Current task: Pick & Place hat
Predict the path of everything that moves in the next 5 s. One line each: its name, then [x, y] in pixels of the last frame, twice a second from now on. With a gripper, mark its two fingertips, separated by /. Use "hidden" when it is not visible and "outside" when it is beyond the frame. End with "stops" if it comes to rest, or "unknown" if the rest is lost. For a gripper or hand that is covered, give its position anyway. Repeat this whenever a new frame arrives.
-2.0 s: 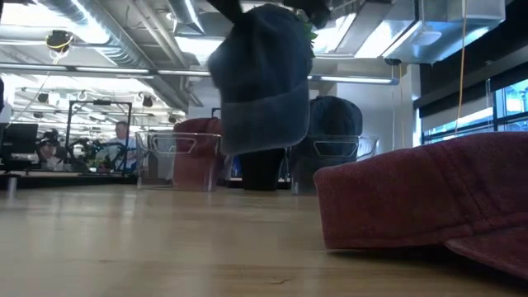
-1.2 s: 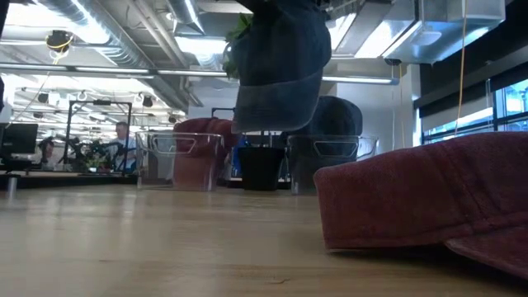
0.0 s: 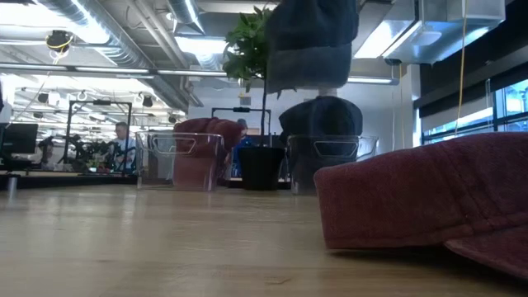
dark blue baseball cap: [312, 44] [337, 79] [332, 90] [327, 107] [325, 124] [326, 133] stops
robot's left gripper: outside outside outside [206, 5]/outside [202, 10]/[207, 2] [202, 10]/[207, 2] [204, 8]/outside [204, 8]/outside [203, 9]/outside [204, 7]/outside [204, 7]/outside
robot's right gripper: outside [326, 34]/[326, 34] [325, 41]/[325, 41] [324, 69]/[323, 69] [322, 86]/[322, 85] [332, 100]/[331, 96] [331, 60]/[333, 62] [373, 27]/[356, 50] [432, 128]/[400, 143] [465, 204]/[418, 203] [474, 224]/[437, 218]

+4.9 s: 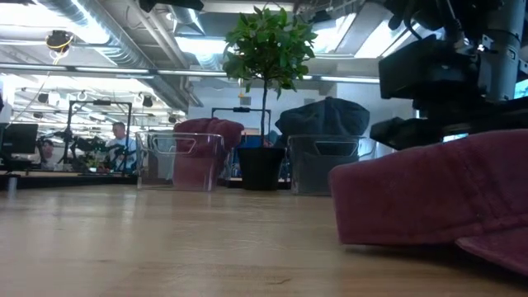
maroon baseball cap: [447, 198] [442, 198] [332, 144] [244, 98] [240, 85] [234, 76] [237, 77] [236, 70] [200, 58] [202, 92] [205, 130]
robot's left gripper: [204, 7]/outside [204, 7]/outside outside [245, 0]/outside [253, 3]/outside [247, 13]/outside [239, 17]/[239, 16] [236, 19]/[236, 19] [200, 14]/[200, 14] [197, 48]/[197, 48] [204, 94]/[204, 94]
robot's right gripper: [479, 224]/[433, 217] [455, 221]/[453, 221] [344, 112]/[344, 112] [283, 21]/[283, 21] [272, 11]/[272, 11] [270, 11]/[270, 11] [270, 11]/[270, 11] outside outside outside outside

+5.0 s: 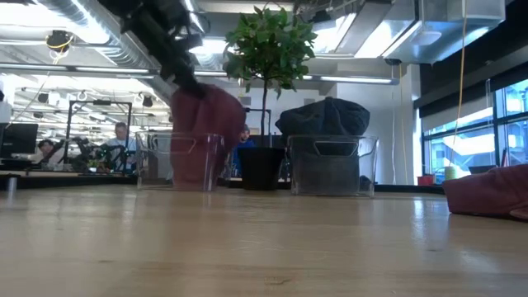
maroon baseball cap: [205, 130] [204, 135] [202, 139] stops
maroon baseball cap: [493, 193] [493, 193] [493, 193] [493, 193] [493, 193] [493, 193] [495, 192] [482, 184] [366, 117] [294, 73] [271, 59]
robot's left gripper: [204, 94]/[204, 94] [199, 106]/[200, 106] [195, 108]/[196, 109] [186, 89]/[191, 90] [210, 44]/[213, 39] [217, 31]/[219, 24] [217, 27]/[220, 19] [220, 21]/[223, 11] [235, 2]/outside outside outside
robot's right gripper: outside outside [414, 50]/[408, 60] [460, 89]/[445, 104] [516, 157]/[504, 163] outside outside [487, 174]/[486, 174] [366, 65]/[366, 65] [315, 19]/[315, 19] [296, 5]/[296, 6]

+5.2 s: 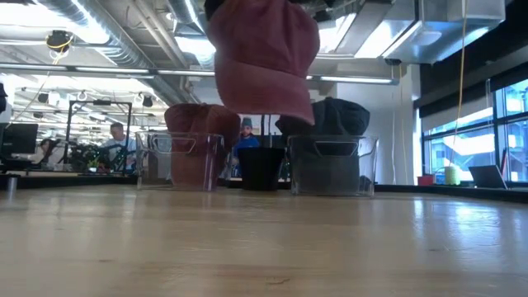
maroon baseball cap: [264, 56] [262, 54] [252, 55] [227, 65] [203, 75] [199, 99] [204, 121] [202, 131] [200, 139] [199, 142] [199, 144]
robot's left gripper: [264, 1]/outside outside outside outside [194, 17]/[194, 17] [200, 53]/[200, 53] [204, 80]/[204, 80] [201, 96]/[201, 96] [196, 107]/[196, 106] [197, 93]/[199, 91] [198, 58]/[197, 53]
robot's right gripper: [292, 1]/[292, 1] outside outside outside/[288, 7] [283, 2]/[290, 16] [283, 4]/[293, 19] [284, 6]/[294, 21] [285, 7]/[294, 22] [285, 7]/[294, 22] [293, 13]/[302, 25] [312, 2]/[315, 20]

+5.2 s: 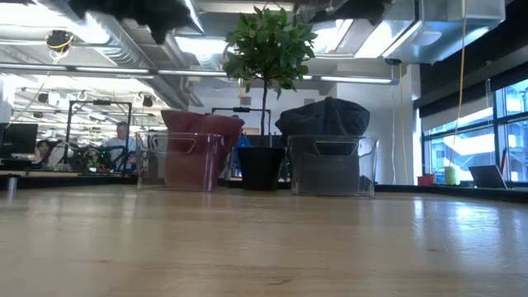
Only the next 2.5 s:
robot's left gripper: [194, 23]/[191, 15] [180, 22]/[178, 11] [172, 39]/[168, 28] [161, 55]/[158, 45] [147, 55]/[143, 45] [145, 77]/[141, 68]
robot's right gripper: outside/[332, 17] [398, 4]/[385, 32] [422, 26]/[404, 52] [427, 40]/[409, 66] [422, 53]/[407, 76] [419, 61]/[406, 82]

